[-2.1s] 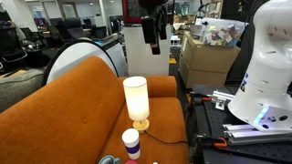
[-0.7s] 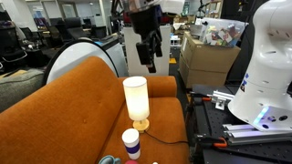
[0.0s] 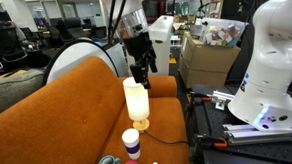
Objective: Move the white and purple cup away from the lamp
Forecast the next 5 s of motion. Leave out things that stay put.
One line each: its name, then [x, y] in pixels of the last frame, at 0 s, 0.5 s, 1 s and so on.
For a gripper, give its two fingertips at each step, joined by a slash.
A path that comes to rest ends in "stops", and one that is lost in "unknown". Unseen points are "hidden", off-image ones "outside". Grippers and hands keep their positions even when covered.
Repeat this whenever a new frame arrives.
gripper: [153, 72]/[147, 87] [151, 74]/[144, 89] [142, 95]/[136, 109] [138, 104]/[135, 118] [138, 105]/[134, 119] [136, 117]/[134, 131] [137, 122]/[135, 136] [136, 123]/[134, 137] [133, 132]/[132, 146] [128, 136]/[129, 149] [129, 138]/[130, 149]

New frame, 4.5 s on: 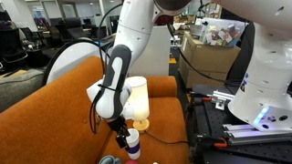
white and purple cup: [132, 144] [132, 144] [132, 143] [131, 143] [126, 141] [122, 146] [120, 158] hidden hidden hidden hidden
gripper: [128, 136]/[129, 149] [129, 138]/[130, 149] [130, 138]/[130, 147] [130, 140]/[130, 142] [125, 136]/[125, 137] [120, 142]/[120, 143] [121, 161]/[122, 162] outside outside outside outside

